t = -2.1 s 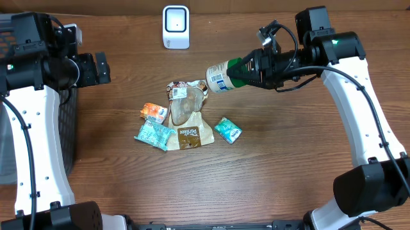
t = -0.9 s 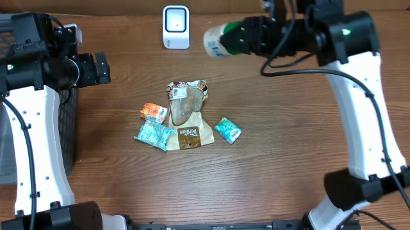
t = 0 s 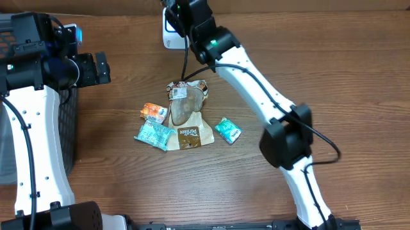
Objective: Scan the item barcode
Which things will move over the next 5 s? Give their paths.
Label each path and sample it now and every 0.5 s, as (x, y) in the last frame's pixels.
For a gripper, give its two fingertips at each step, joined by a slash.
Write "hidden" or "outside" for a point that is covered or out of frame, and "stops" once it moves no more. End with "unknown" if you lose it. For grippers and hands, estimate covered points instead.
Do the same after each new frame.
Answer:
white jar with green lid: hidden hidden (180, 2) (180, 2) hidden (292, 59) (303, 86) (314, 97) (316, 96) (316, 96) hidden
robot's right gripper: (175, 9)/outside (175, 13)/outside (179, 13)/outside (181, 15)/(191, 2) (254, 17)/(276, 13) (290, 62)/(309, 64) (295, 85)/(311, 89) (309, 93)/(324, 98) (306, 77)/(336, 89) (263, 86)/(285, 90) (239, 115)/(248, 115)

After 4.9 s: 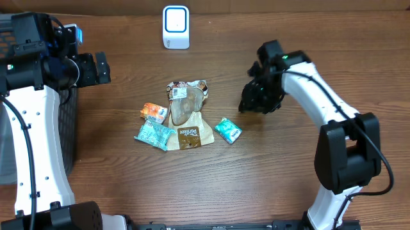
small teal tissue pack: (228, 130) (228, 131) (227, 131) (225, 121) (232, 86) (229, 85) (229, 84) (228, 82) (227, 85) (225, 77) (203, 47)
robot's right gripper: (242, 111)/(253, 111) (236, 124)/(244, 123) (235, 132)/(236, 132) (234, 123)/(234, 123) (237, 93)/(237, 93) (234, 93)/(234, 93) (234, 93)/(234, 93) (234, 91)/(234, 91) (233, 99)/(233, 99) (241, 67)/(241, 67) (203, 7)/(203, 6)

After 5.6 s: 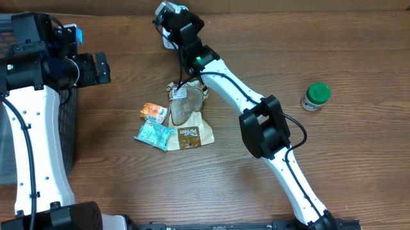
small teal tissue pack: (177, 11) hidden (163, 19) (228, 51) (267, 83) (284, 105) (294, 118) (297, 121) (297, 121) (297, 121) hidden
robot's right gripper: (182, 14)/(183, 14) (181, 15)/(181, 15) (179, 22)/(179, 22) (252, 54)/(252, 54) (277, 93)/(277, 93) (291, 110)/(293, 111) (289, 111)/(304, 113) (253, 91)/(271, 96) (219, 104)/(239, 106) (206, 114)/(224, 116) (195, 115)/(211, 117)

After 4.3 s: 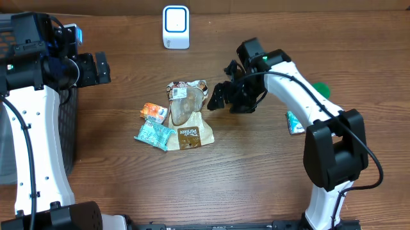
beige and brown snack pouch: (189, 115) (189, 115) (186, 117) (183, 119) (186, 118) (192, 118) (199, 106) (203, 88) (205, 79) (206, 68) hidden
light blue wipes packet: (154, 135) (154, 135) (150, 134) (146, 134) stops
robot's right gripper: (211, 110)/(230, 112) (199, 116)/(216, 118) (182, 122)/(199, 124) (180, 124)/(191, 127) (182, 125)/(189, 127) (189, 123)/(195, 125) (200, 113)/(205, 113) (208, 102)/(212, 97) (212, 102)/(216, 98) (207, 85)/(212, 84) (213, 29)/(220, 26)

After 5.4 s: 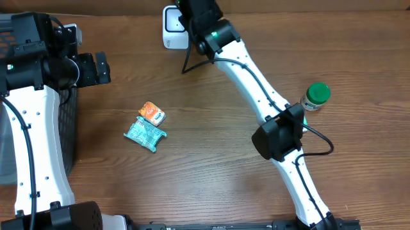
beige and brown snack pouch: hidden (199, 13) (199, 14) (197, 16) (197, 15) (240, 29) (279, 73) (287, 99) (282, 103) (277, 103) (277, 103)
robot's right gripper: (198, 8)/(204, 4) (203, 22)/(205, 17) (207, 20)/(210, 15) (208, 24)/(210, 19) (207, 28)/(209, 23) (245, 42)/(252, 38) (278, 85)/(283, 84) (289, 98)/(294, 97) (294, 98)/(316, 98) (268, 66)/(286, 70) (204, 88)/(216, 88)

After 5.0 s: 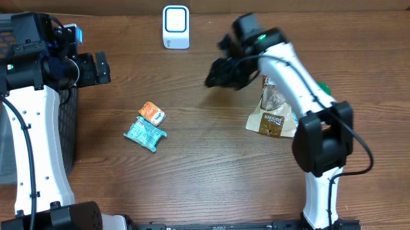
light blue wipes packet: (145, 134) (145, 134) (145, 134) (145, 136) (145, 138) (173, 138) (187, 126) (191, 124) stops
robot's right gripper: (208, 86)/(220, 86) (163, 114)/(174, 112) (156, 129)/(169, 124) (154, 139)/(162, 136) (160, 139)/(160, 139) (190, 135)/(190, 135) (197, 123)/(200, 118) (204, 107)/(219, 100) (214, 104)/(230, 101) (210, 109)/(223, 108) (206, 112)/(218, 111)

